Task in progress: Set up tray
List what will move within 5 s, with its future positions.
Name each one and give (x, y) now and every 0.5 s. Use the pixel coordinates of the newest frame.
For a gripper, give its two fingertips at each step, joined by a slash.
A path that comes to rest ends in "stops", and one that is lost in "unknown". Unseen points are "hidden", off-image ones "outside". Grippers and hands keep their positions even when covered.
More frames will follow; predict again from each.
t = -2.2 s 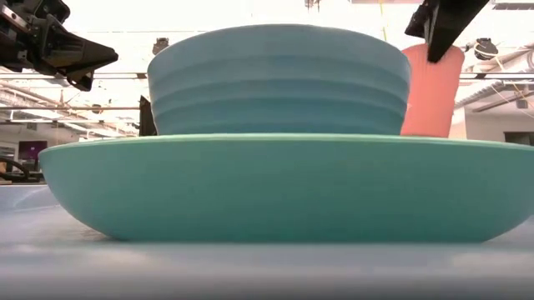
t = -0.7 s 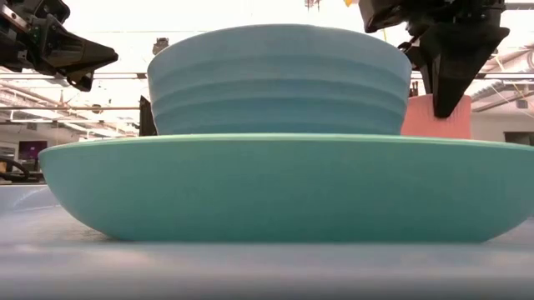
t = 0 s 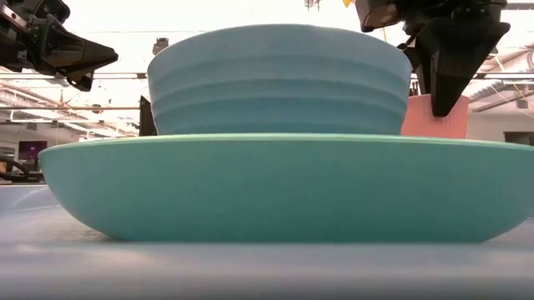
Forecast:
robot's left gripper: (118, 56)/(115, 53) (118, 56)/(115, 53) (118, 54)/(115, 51) (120, 38)/(117, 34) (132, 59)/(131, 55) (144, 75)/(145, 72) (136, 104)/(138, 103) (91, 155)/(94, 155) (102, 164)/(105, 164) (95, 173)/(105, 173) (79, 191)/(91, 195)
robot's right gripper: (438, 131)/(434, 133) (438, 105)/(429, 110) (401, 73)/(394, 80) (327, 32)/(325, 34) (302, 26)/(303, 25) (330, 7)/(331, 8) (332, 16)/(333, 16) stops

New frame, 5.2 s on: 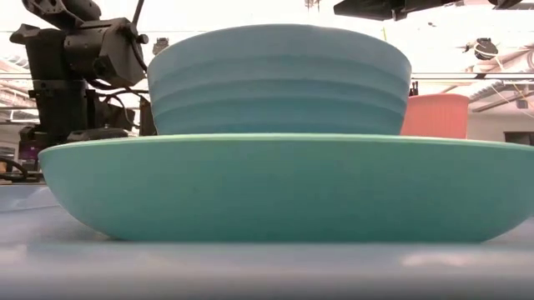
yellow cloth napkin: hidden hidden hidden hidden hidden (77, 163) (74, 152) (74, 143) (80, 133) (88, 109) (84, 101)
robot's left gripper: (76, 195)/(88, 201) (84, 195)/(90, 198) (89, 197)/(89, 197) (83, 186)/(84, 186) (98, 153)/(98, 153) (90, 131)/(90, 131) (92, 107)/(92, 107) (91, 93)/(91, 93) (103, 76)/(103, 76) (100, 50)/(100, 50) (105, 17)/(105, 17)

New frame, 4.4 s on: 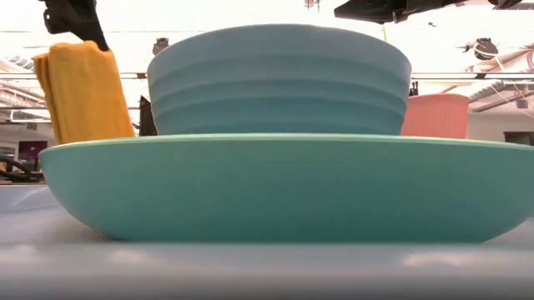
yellow cloth napkin: (88, 113) (87, 92) (71, 137) (60, 148) (51, 135) (52, 133) (55, 133) (55, 133) (55, 136) (52, 142) (43, 149)
robot's left gripper: (107, 51)/(107, 51) (105, 15)/(105, 15) (71, 75)/(71, 75) (61, 71)/(61, 71) (63, 36)/(61, 33) (74, 47)/(68, 37) (81, 126)/(79, 123) (78, 162)/(78, 162) (67, 201)/(67, 201) (54, 213)/(54, 213) (68, 156)/(68, 155)

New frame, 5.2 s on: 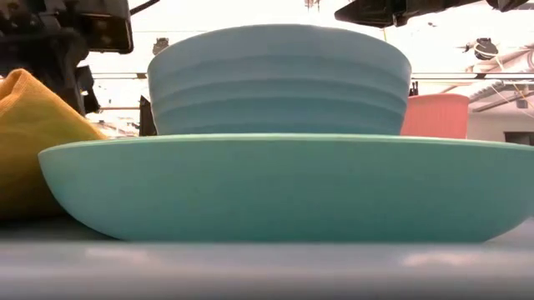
yellow cloth napkin: (40, 152) (40, 152) (43, 158) (43, 164) (40, 169) (39, 176) (38, 187) (40, 189) (48, 197) (57, 204) (60, 207)
green plate: (296, 187) (296, 187) (304, 186) (308, 186) (306, 186) (307, 186) (308, 186) (312, 186) (331, 185) (350, 185) (350, 185)
blue ribbed bowl: (279, 103) (279, 103) (286, 106) (290, 107) (290, 105) (290, 105) (292, 105) (296, 105) (315, 103) (334, 101) (334, 101)
robot's left gripper: (84, 137)/(84, 137) (78, 204)/(78, 204) (86, 223)/(86, 223) (84, 175)/(84, 175) (101, 152)/(100, 151) (99, 157)/(99, 156) (87, 211)/(86, 211) (120, 181)/(120, 180) (132, 173)/(132, 173) (93, 188)/(93, 187) (95, 212)/(95, 212)

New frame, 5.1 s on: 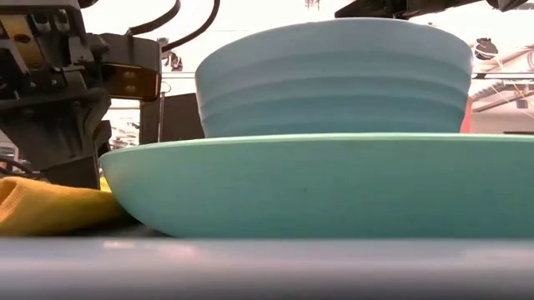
robot's left gripper: (100, 209)/(99, 209) (119, 207)/(118, 206) (112, 200)/(110, 198) (161, 133)/(160, 132) (167, 74)/(167, 73) outside outside outside outside outside outside
robot's right gripper: (333, 23)/(333, 25) (333, 23)/(333, 25) (333, 24)/(333, 25) (332, 21)/(333, 23) (314, 30)/(317, 33) (259, 54)/(263, 58) (237, 83)/(241, 89) (235, 138)/(243, 146) (213, 138)/(224, 149) (208, 162)/(220, 172) (210, 173)/(223, 183)

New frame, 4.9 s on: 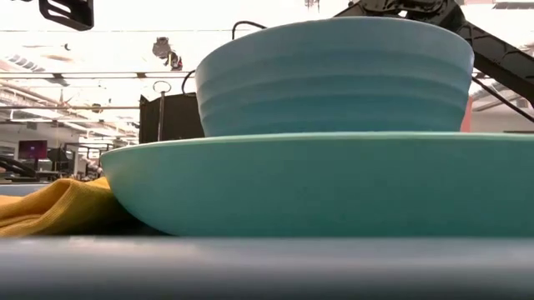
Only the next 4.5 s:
robot's left gripper: outside outside outside outside outside outside outside outside outside (152, 14)/(149, 10)
robot's right gripper: (209, 171)/(222, 181) (212, 199)/(226, 207) (213, 206)/(227, 210) (220, 213)/(229, 216) (225, 227)/(230, 228) (225, 227)/(225, 227) (218, 202)/(218, 202) (218, 193)/(219, 193) (206, 121)/(206, 121) outside

